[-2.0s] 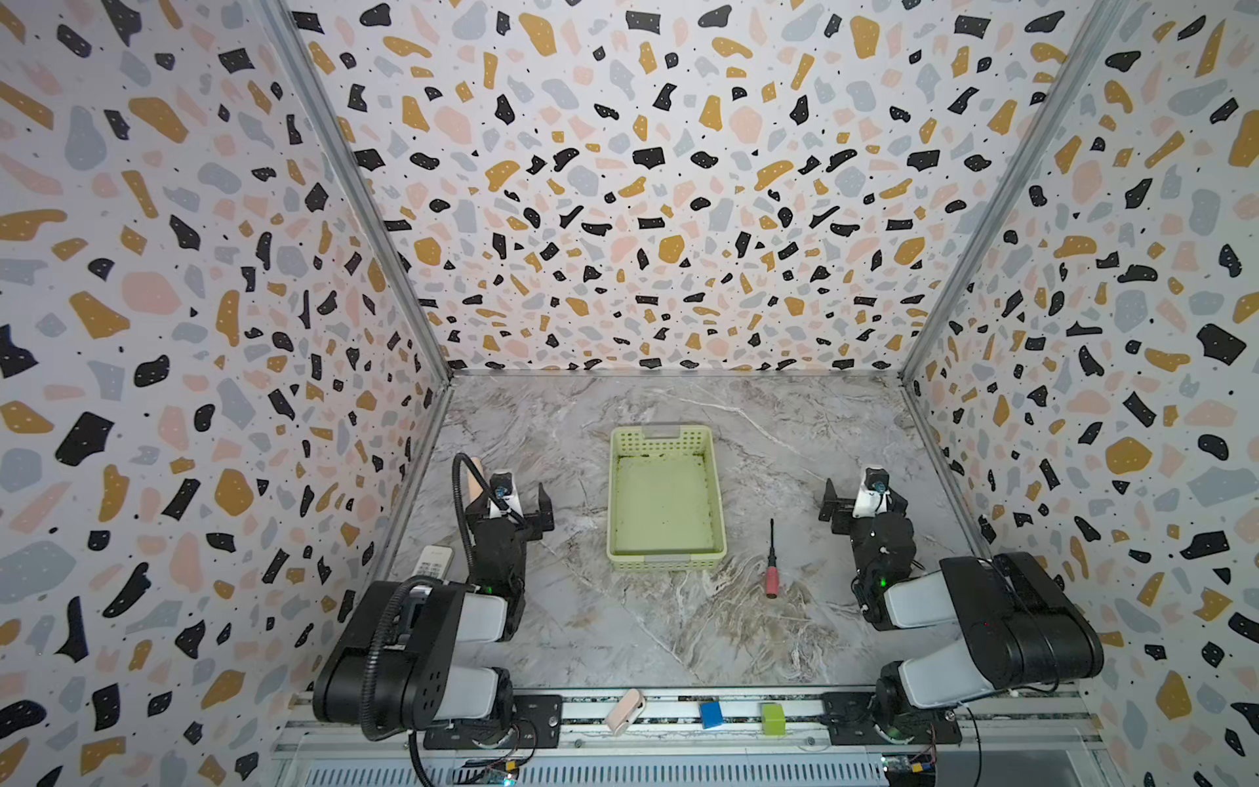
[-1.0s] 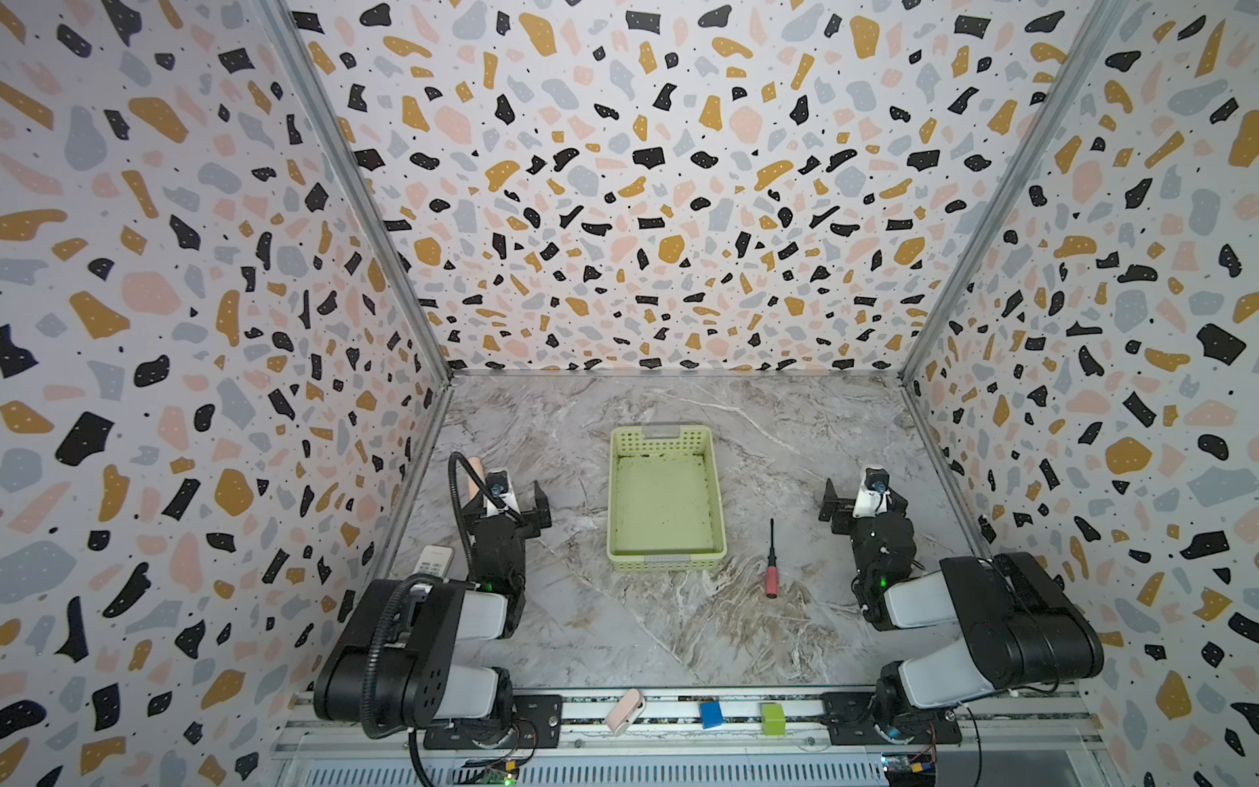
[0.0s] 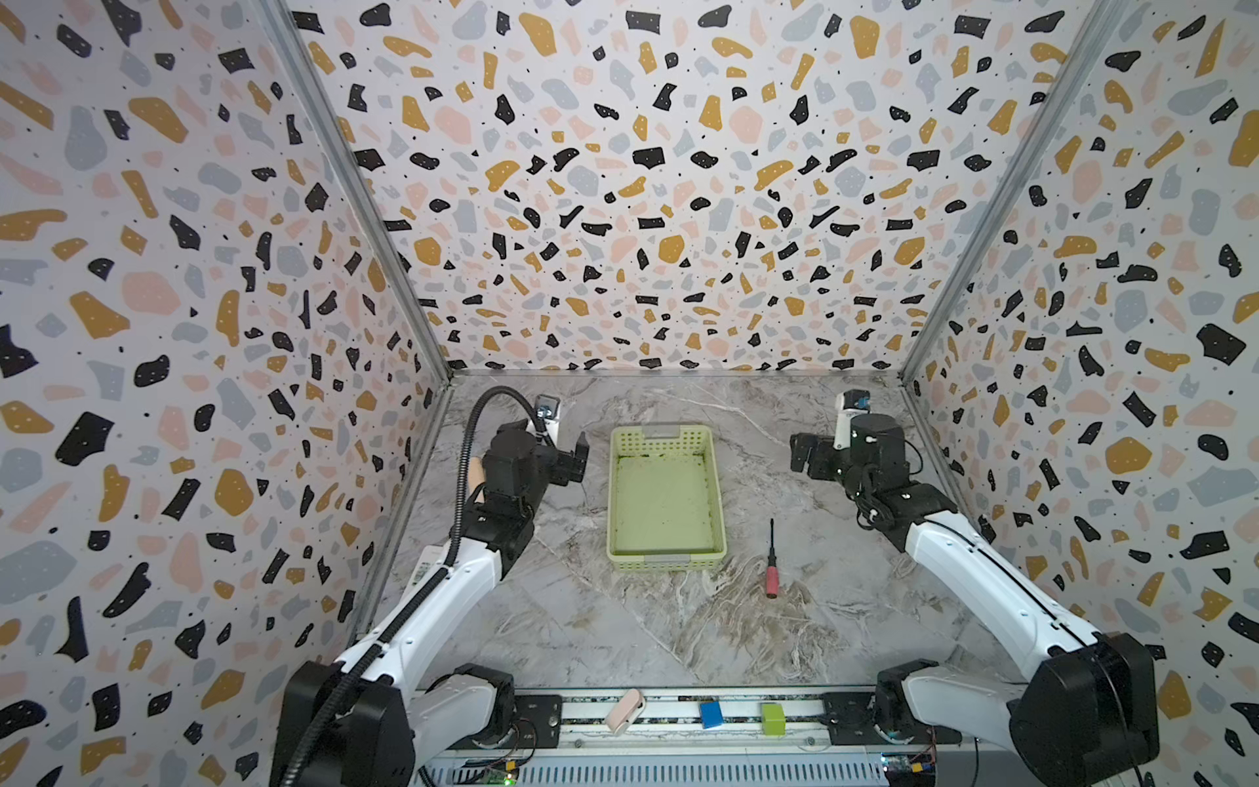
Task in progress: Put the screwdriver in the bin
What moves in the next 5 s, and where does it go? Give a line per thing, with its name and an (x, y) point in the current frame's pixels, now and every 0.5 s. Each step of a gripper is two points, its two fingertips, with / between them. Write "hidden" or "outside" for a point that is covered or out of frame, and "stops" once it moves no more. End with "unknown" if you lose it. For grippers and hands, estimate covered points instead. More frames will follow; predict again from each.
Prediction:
red-handled screwdriver: (771, 563) (771, 563) (771, 563) hidden hidden hidden hidden hidden hidden hidden (665, 495)
right gripper: (793, 441)/(830, 427) (757, 508)/(791, 492) (761, 560)/(791, 547) (761, 577)/(787, 566) (759, 578)/(783, 570) (759, 573)/(776, 569) (757, 569)/(771, 565) (755, 535)/(769, 531) (686, 482)/(700, 478) (662, 506)/(676, 503) (659, 510)/(674, 505)

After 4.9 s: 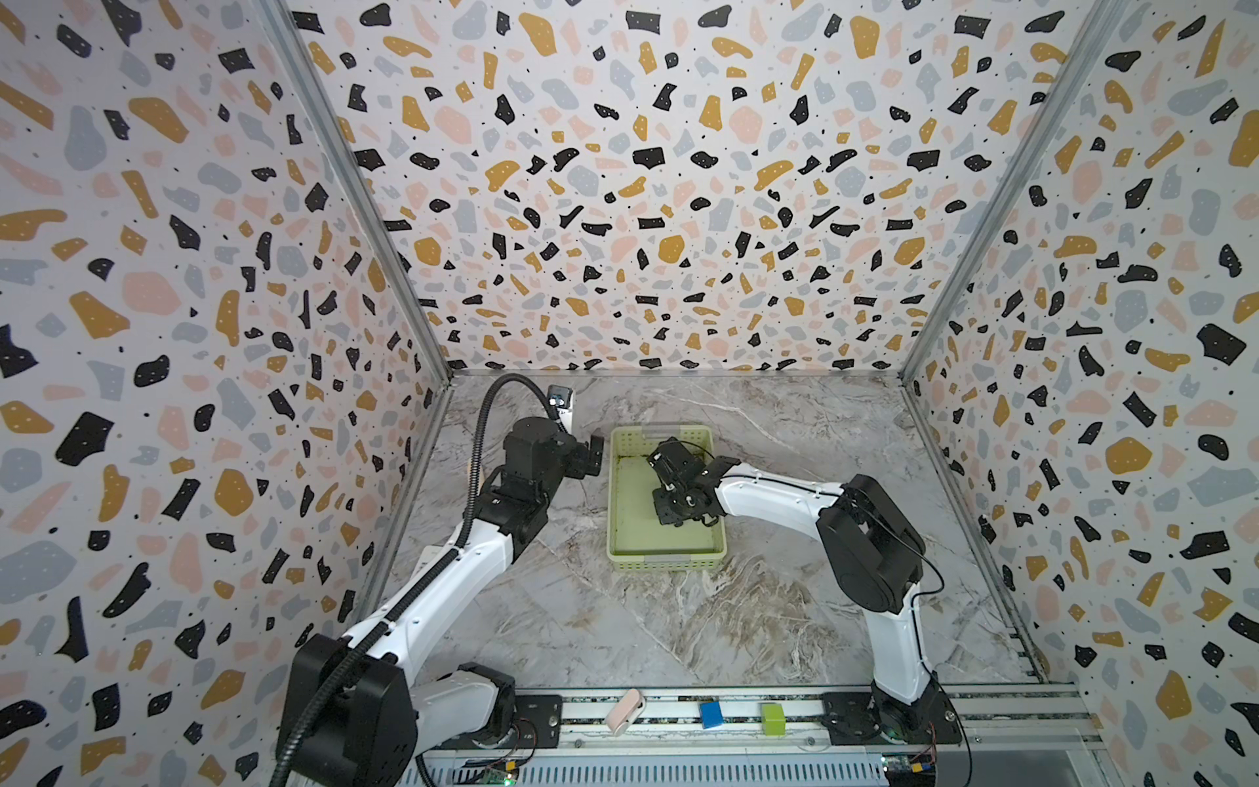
left gripper: (569, 427)/(598, 437) (569, 427)/(598, 437) (569, 427)/(598, 437) (546, 424)/(584, 432) (522, 439)/(561, 443) (497, 479)/(538, 480) stops
right gripper: (659, 510)/(673, 506) (657, 510)/(679, 504) (681, 465)/(710, 453) (761, 453)/(796, 441) (813, 470)/(852, 461) (839, 487)/(879, 484) (829, 480)/(871, 476) (819, 480)/(861, 476) stops

